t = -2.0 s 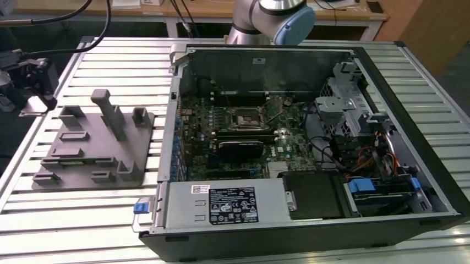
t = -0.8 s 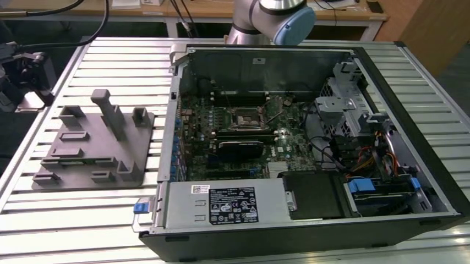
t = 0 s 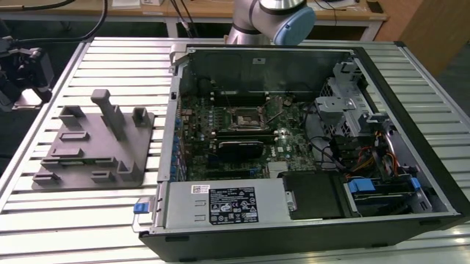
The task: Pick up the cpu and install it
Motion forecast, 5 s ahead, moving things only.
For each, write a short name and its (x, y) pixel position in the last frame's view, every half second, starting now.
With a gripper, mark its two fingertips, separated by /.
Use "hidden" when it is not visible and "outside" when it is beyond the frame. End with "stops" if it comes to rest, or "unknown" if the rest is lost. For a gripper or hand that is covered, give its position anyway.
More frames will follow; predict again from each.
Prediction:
silver square cpu: (28, 99) (26, 97) (25, 96) (23, 94) (22, 92) (20, 90) (19, 88) (17, 87) (15, 85) (14, 83) (13, 81)
gripper: (53, 107)/(28, 107) (52, 105)/(26, 105) (50, 104)/(25, 104) (49, 102)/(24, 102) (48, 101)/(22, 101) (47, 99)/(21, 99) (45, 97)/(19, 97) (44, 96)/(18, 96) (43, 94)/(16, 94) (41, 92)/(14, 92) (40, 91)/(13, 91)

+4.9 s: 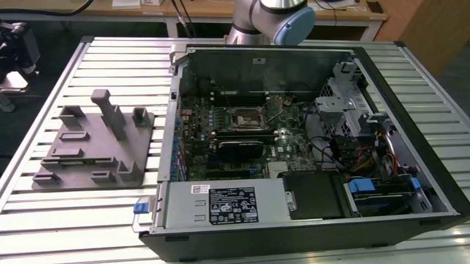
silver square cpu: (13, 81) (12, 80) (11, 78) (10, 78) (10, 78) (13, 78) (15, 78) (17, 78) (20, 78) (22, 78) (25, 78)
gripper: (40, 91)/(13, 91) (39, 89)/(12, 89) (37, 87)/(10, 87) (37, 87)/(10, 87) (38, 87)/(11, 87) (40, 87)/(13, 87) (43, 87)/(16, 87) (45, 87)/(18, 87) (48, 87)/(20, 87) (50, 87)/(23, 87) (52, 87)/(25, 87)

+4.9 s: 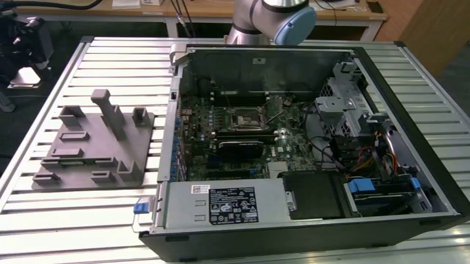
silver square cpu: (24, 78) (26, 78) (28, 78) (29, 78) (31, 78) (32, 78) (33, 78) (34, 78) (36, 78) stops
gripper: (52, 87)/(25, 87) (53, 87)/(26, 87) (55, 87)/(28, 87) (57, 87)/(29, 87) (58, 87)/(31, 87) (59, 87)/(32, 87) (60, 87)/(32, 87) (61, 87)/(33, 87) (62, 87)/(35, 87) stops

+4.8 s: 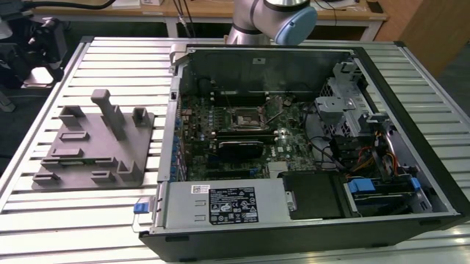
silver square cpu: (38, 78) (40, 78) (42, 78) (44, 78) (46, 78) (49, 78) (52, 78) (54, 78) stops
gripper: (64, 87)/(37, 87) (66, 87)/(39, 87) (67, 87)/(40, 87) (68, 87)/(41, 87) (71, 87)/(44, 87) (73, 87)/(47, 87) (76, 87)/(49, 87) stops

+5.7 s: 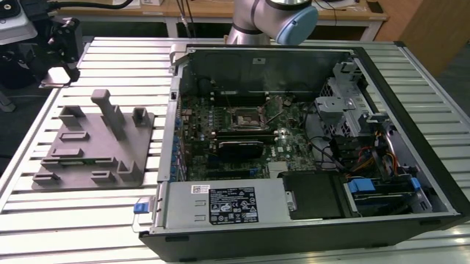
silver square cpu: (57, 78) (57, 78) (57, 78) (57, 77) (56, 75) (54, 72) (53, 70) stops
gripper: (80, 87)/(53, 87) (80, 87)/(54, 87) (81, 87)/(54, 87) (81, 86)/(54, 86) (80, 84)/(53, 84) (79, 81)/(52, 81) (78, 79)/(50, 79) stops

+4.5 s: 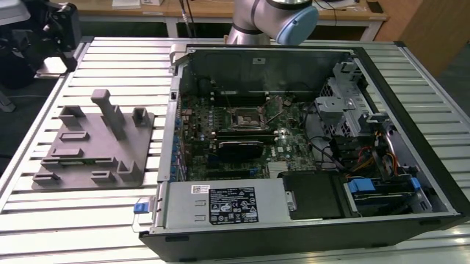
silver square cpu: (52, 67) (54, 67) (54, 66) (53, 65) (53, 65) (60, 65) (67, 65) (73, 65) (77, 65) (79, 65) (81, 65)
gripper: (78, 77)/(50, 77) (79, 77)/(52, 77) (80, 77)/(52, 77) (79, 75)/(50, 74) (79, 74)/(51, 74) (85, 74)/(57, 74) (93, 74)/(65, 74) (98, 74)/(70, 74) (101, 74)/(73, 74) (103, 74)/(75, 74) (105, 74)/(77, 74)

